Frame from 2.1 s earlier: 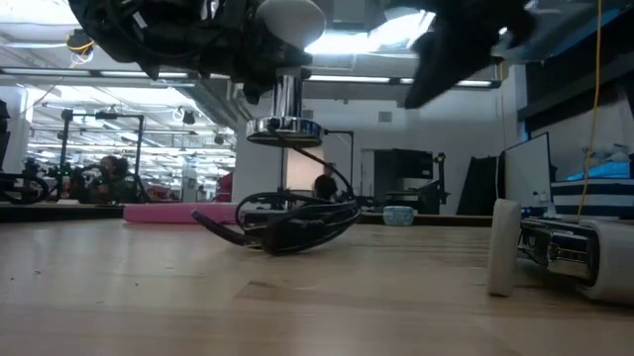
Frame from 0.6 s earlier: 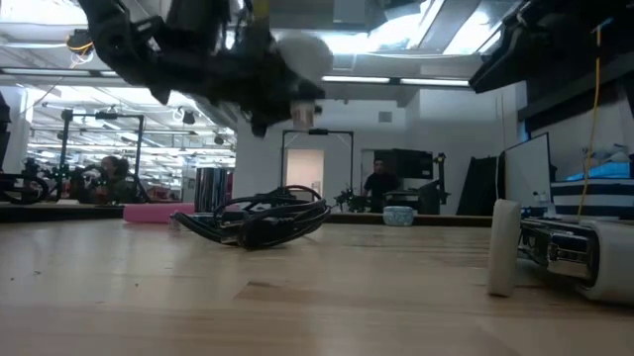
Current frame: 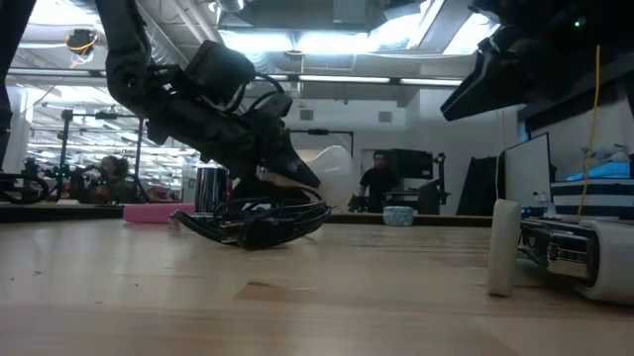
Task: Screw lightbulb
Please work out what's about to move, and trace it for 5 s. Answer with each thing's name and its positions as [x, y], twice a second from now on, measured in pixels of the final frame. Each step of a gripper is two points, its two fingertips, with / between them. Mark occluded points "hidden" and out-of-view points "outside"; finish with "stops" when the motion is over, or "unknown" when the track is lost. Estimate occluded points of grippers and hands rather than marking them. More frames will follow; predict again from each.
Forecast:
white lightbulb: [321, 178] [320, 189] [319, 196] [315, 199] [324, 181] [327, 177] [329, 187] [332, 193] [336, 200] stops
robot's left gripper: [306, 201]/[315, 187] [306, 205]/[315, 192] [306, 206]/[313, 196] [299, 213]/[307, 205] [320, 182]/[326, 173] [312, 195]/[319, 187] [309, 201]/[318, 186] [328, 151]/[334, 130] [269, 60]/[255, 37] [207, 90]/[188, 67] [177, 86]/[154, 66]
robot's right gripper: [446, 114]/[444, 108] [438, 118]/[433, 114] [438, 118]/[434, 114] [438, 118]/[433, 114] [438, 119]/[434, 115] [443, 121]/[437, 118] stops

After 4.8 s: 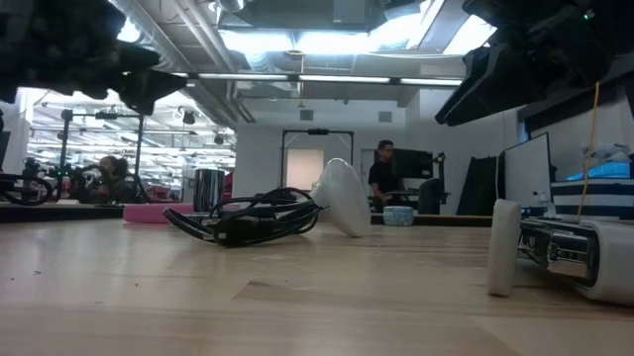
robot's left gripper: [186, 84]/[161, 62] [166, 82]/[144, 66] [171, 80]/[152, 76] stops
robot's right gripper: [446, 122]/[438, 120] [446, 122]/[438, 120] [446, 122]/[438, 120] [446, 122]/[438, 120] [449, 119]/[440, 118] [469, 64]/[459, 70] [533, 87]/[521, 90] [542, 74]/[534, 78] [539, 20]/[528, 21] outside [544, 15]/[526, 18]

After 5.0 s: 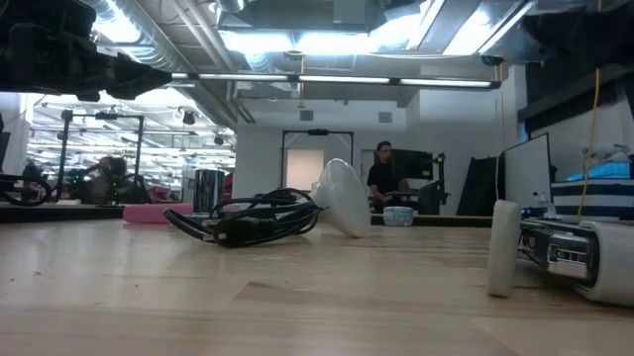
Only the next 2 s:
robot's right gripper: [544, 15]/[526, 18] [529, 76]/[512, 74] stops

